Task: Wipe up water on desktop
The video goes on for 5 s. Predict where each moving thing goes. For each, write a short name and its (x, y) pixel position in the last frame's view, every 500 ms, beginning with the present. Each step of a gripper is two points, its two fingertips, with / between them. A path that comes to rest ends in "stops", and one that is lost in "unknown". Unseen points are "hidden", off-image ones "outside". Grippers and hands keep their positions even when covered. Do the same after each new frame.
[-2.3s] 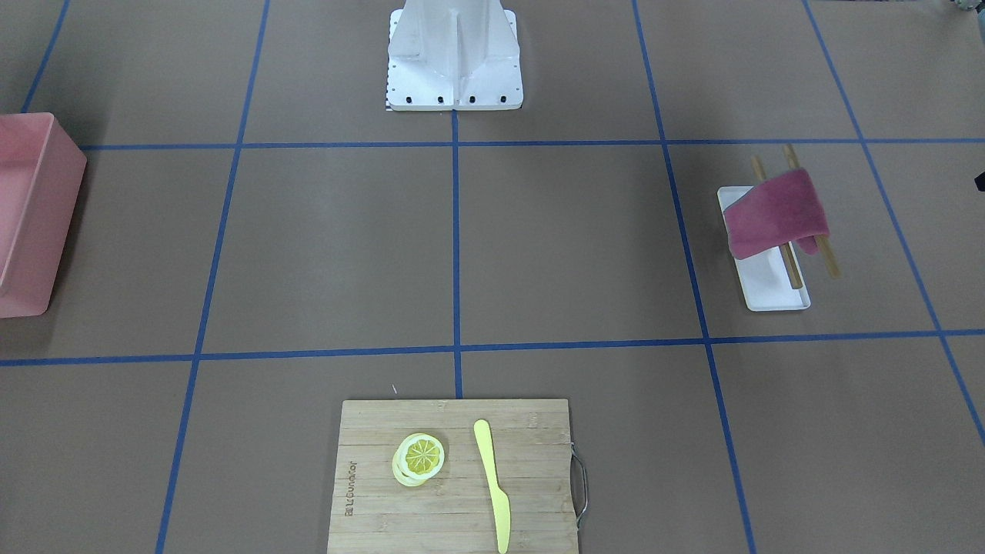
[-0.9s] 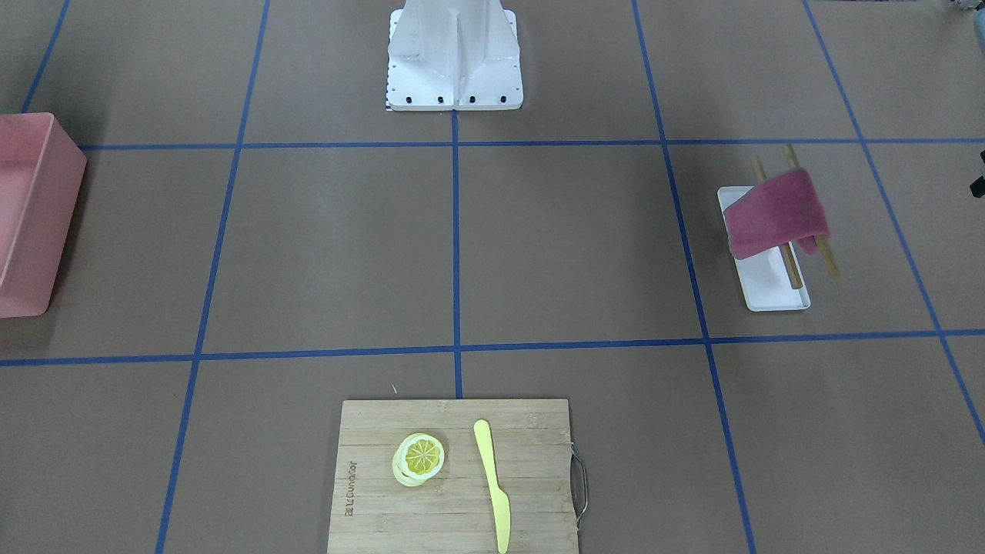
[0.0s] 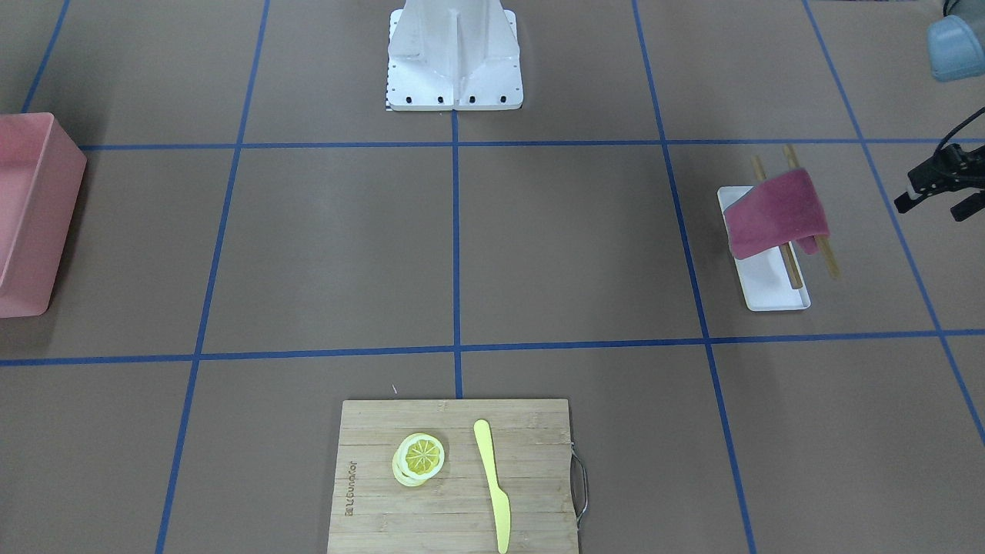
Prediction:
pink cloth: (776, 212) (776, 212) (776, 212) (776, 212) (776, 212) (776, 212) (763, 208) (743, 204) (723, 199) (600, 172) (513, 161)
robot's left gripper: (951, 217)/(898, 209) (871, 219)/(820, 215) (847, 217)/(805, 213) (838, 217)/(799, 213) (833, 218)/(800, 215) (826, 218)/(804, 215) (817, 213)/(817, 213) (804, 195)/(804, 195) (732, 179)/(732, 179) (621, 151)/(620, 151) (477, 119)/(477, 119)
robot's right gripper: outside outside outside outside outside outside outside outside outside outside (91, 127)/(40, 175)

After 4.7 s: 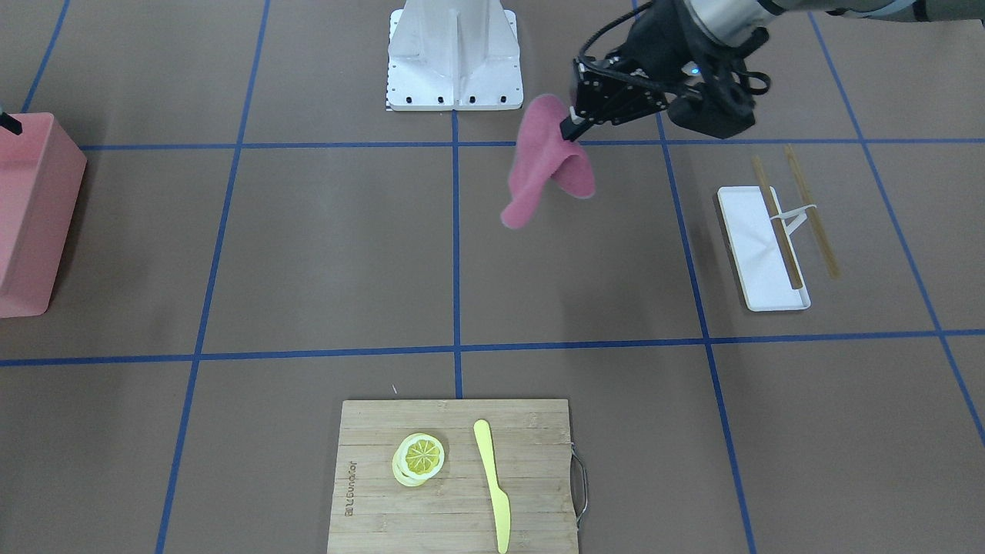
pink cloth: (545, 160) (494, 162) (444, 163) (400, 168) (389, 185) (389, 187) (385, 183) (378, 176) (384, 177) (393, 178) (397, 178)
robot's left gripper: (567, 135)/(567, 135) (441, 117)/(441, 117) (400, 123)/(400, 123) (396, 139)/(396, 139) (387, 157)/(387, 157) (388, 161)/(388, 161) (381, 149)/(381, 149) (373, 138)/(373, 138) (371, 135)/(370, 135) (425, 144)/(393, 143) (506, 152)/(470, 147)
robot's right gripper: (14, 127)/outside (135, 126)/(85, 177) (283, 131)/(235, 185) (382, 123)/(338, 175) (409, 121)/(365, 171) (410, 126)/(363, 175) (405, 137)/(355, 184) (399, 151)/(361, 185) (389, 165)/(385, 168) (392, 170)/(388, 173) (402, 185)/(399, 187)

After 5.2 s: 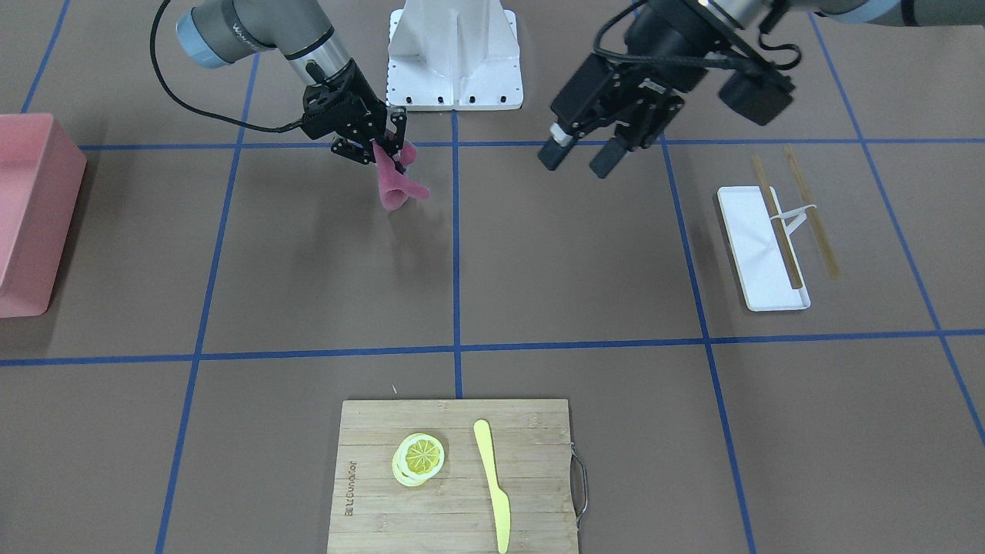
pink cloth: (399, 178) (332, 187) (264, 196) (197, 205) (268, 202) (358, 197) (292, 188) (206, 178) (121, 168) (72, 177) (33, 192)
robot's left gripper: (592, 174)/(546, 165) (756, 215)/(706, 204) (870, 235)/(817, 228) (916, 241)/(861, 234) (947, 242)/(887, 234) outside/(927, 232) outside/(949, 234) outside/(961, 226) outside/(964, 217) stops
robot's right gripper: (405, 183)/(402, 184) (391, 177)/(388, 178) (318, 190)/(315, 191) (202, 205)/(198, 205) (252, 212)/(249, 212) (394, 192)/(390, 192) (416, 201)/(413, 201) (283, 199)/(279, 199) (149, 170)/(145, 171) outside outside

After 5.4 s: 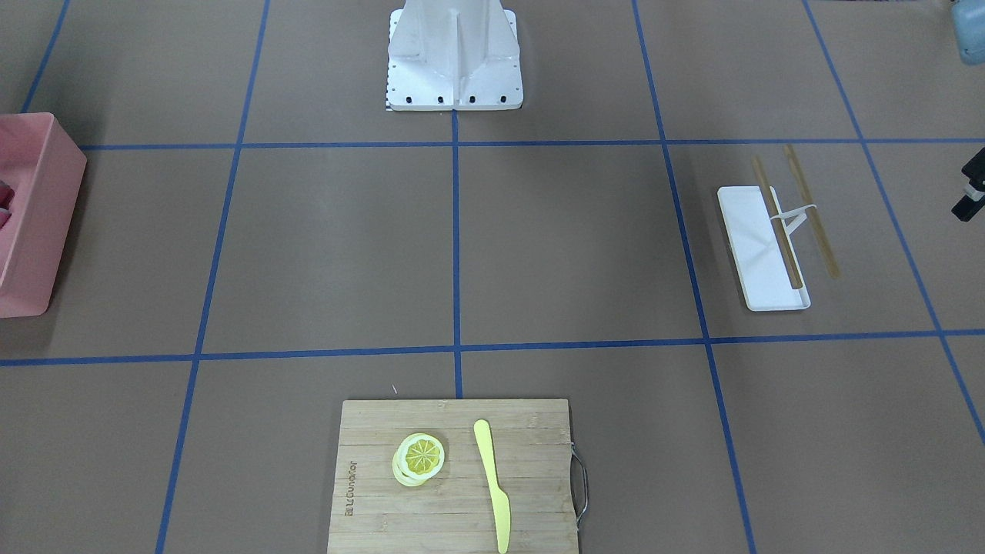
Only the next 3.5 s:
robot's left gripper: outside/(961, 218) outside outside outside outside outside stops

